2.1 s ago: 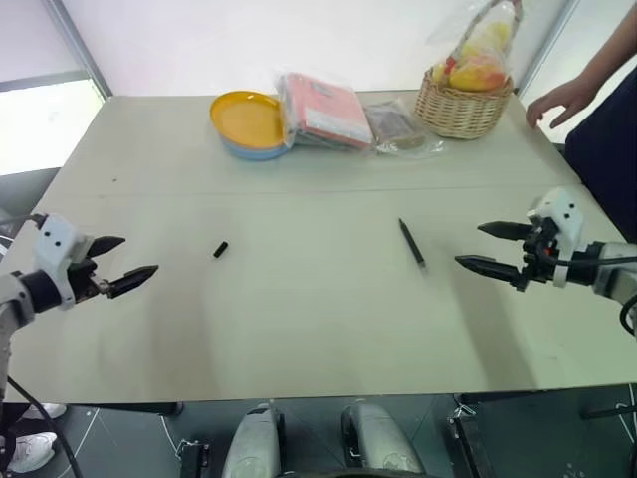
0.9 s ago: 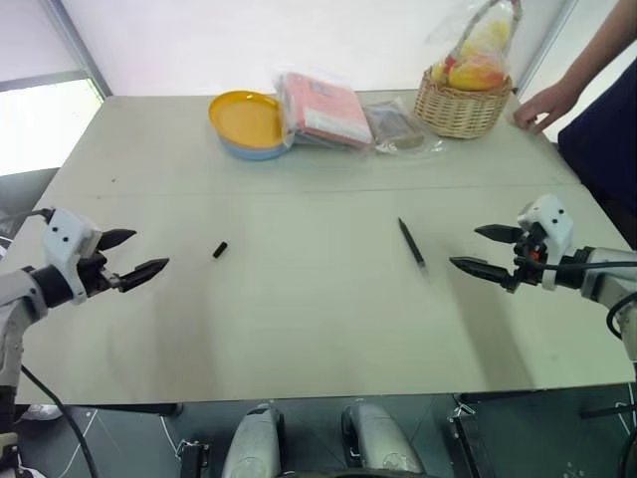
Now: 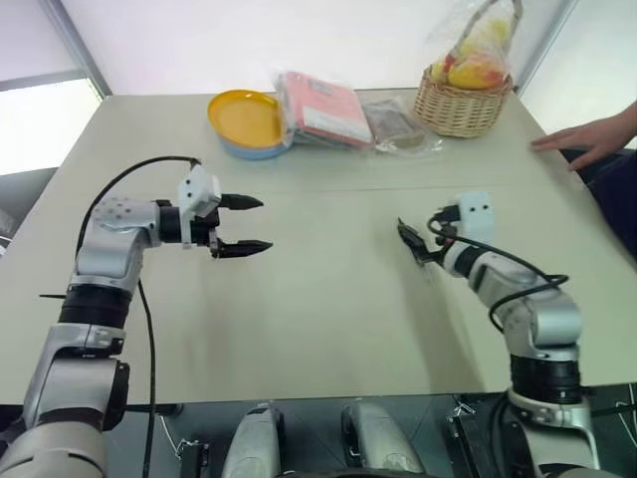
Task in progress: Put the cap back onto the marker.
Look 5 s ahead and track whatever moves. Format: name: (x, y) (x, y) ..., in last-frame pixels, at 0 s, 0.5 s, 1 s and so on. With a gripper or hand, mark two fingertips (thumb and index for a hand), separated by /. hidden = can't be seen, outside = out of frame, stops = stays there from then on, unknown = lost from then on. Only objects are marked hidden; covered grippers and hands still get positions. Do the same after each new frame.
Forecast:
black marker: (412, 244) (412, 244) (412, 244) (408, 235) (385, 202) (353, 213) (349, 218) (355, 220) (360, 221) (362, 224) (364, 227)
small black marker cap: (220, 249) (220, 249) (220, 249) (220, 249) (220, 249) (220, 249) (220, 249) (224, 249) (242, 245) (272, 237) (302, 228)
left gripper: (264, 204)/(274, 244) (260, 206)/(270, 246) (258, 210)/(269, 249) (246, 210)/(261, 247) (199, 204)/(228, 232) (183, 237)/(218, 257) (198, 244)/(230, 259) (216, 247)/(234, 255) (241, 245)/(244, 249) (270, 235)/(271, 240) (299, 225)/(299, 232)
right gripper: (430, 219)/(398, 226) (419, 227)/(390, 235) (415, 236)/(398, 241) (408, 231)/(403, 234) (382, 196)/(377, 202) (350, 208)/(348, 216) (347, 214)/(344, 222) (353, 216)/(350, 224) (358, 216)/(356, 224) (360, 220)/(358, 227) (361, 223)/(361, 230)
human hand: (569, 169)/(532, 148) (580, 175)/(536, 156) (582, 172)/(535, 156) (583, 171)/(535, 156) (587, 169)/(536, 156) (592, 172)/(540, 158) stops

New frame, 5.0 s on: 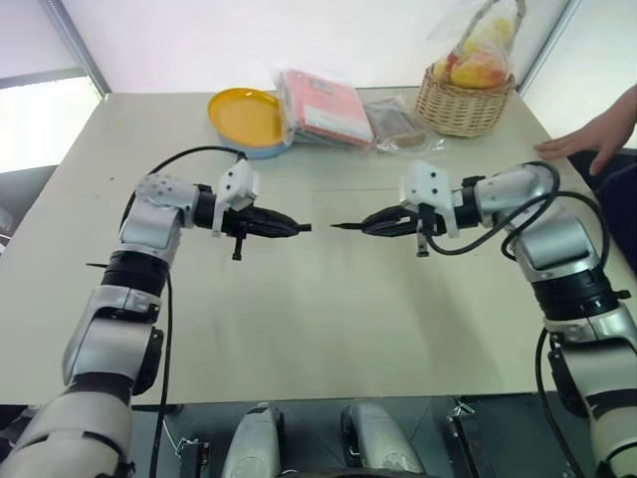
small black marker cap: (302, 228) (308, 227) (314, 226) (321, 230) (313, 225) (311, 228) (312, 229) (318, 228) (322, 228) (325, 228) (337, 225)
left gripper: (299, 225)/(299, 232) (305, 224)/(305, 231) (311, 224)/(311, 230) (319, 227)/(318, 234) (311, 223)/(310, 230) (308, 225)/(307, 232) (309, 226)/(309, 233) (315, 226)/(315, 232) (320, 226)/(319, 232) (324, 223)/(324, 234) (330, 208)/(330, 245)
right gripper: (361, 223)/(361, 230) (356, 223)/(356, 230) (353, 224)/(353, 231) (349, 224)/(349, 231) (352, 227)/(352, 234) (352, 227)/(352, 234) (351, 227)/(351, 234) (350, 227)/(350, 234) (348, 226)/(348, 233) (349, 225)/(349, 232) (362, 224)/(362, 231)

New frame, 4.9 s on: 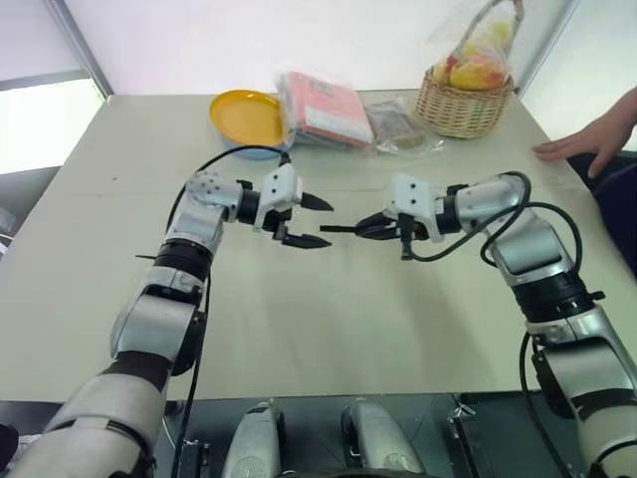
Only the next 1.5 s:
black marker: (358, 230) (392, 221) (407, 231) (403, 242)
small black marker cap: (329, 229) (368, 210) (395, 210) (393, 221)
left gripper: (333, 209)/(332, 244) (317, 204)/(322, 247) (315, 227)/(321, 268) (317, 220)/(324, 260)
right gripper: (355, 226)/(355, 233) (390, 218)/(388, 224) (408, 228)/(403, 231) (406, 239)/(400, 242)

